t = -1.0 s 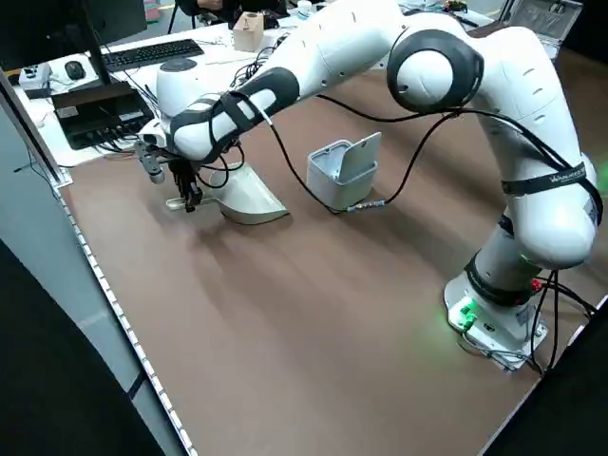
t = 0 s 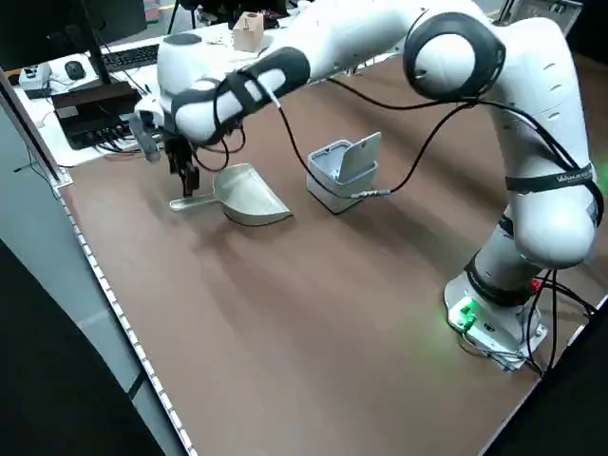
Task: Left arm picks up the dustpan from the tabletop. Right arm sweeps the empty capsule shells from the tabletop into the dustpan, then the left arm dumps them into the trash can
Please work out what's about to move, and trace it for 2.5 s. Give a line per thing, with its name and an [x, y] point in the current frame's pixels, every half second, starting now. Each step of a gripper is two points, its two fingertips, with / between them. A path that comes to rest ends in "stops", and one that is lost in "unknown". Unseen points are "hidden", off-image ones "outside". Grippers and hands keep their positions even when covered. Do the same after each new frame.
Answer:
gripper: [187, 197]/[195, 188] [219, 140]/[230, 127] [251, 83]/[265, 66] [273, 45]/[289, 26] outside outside

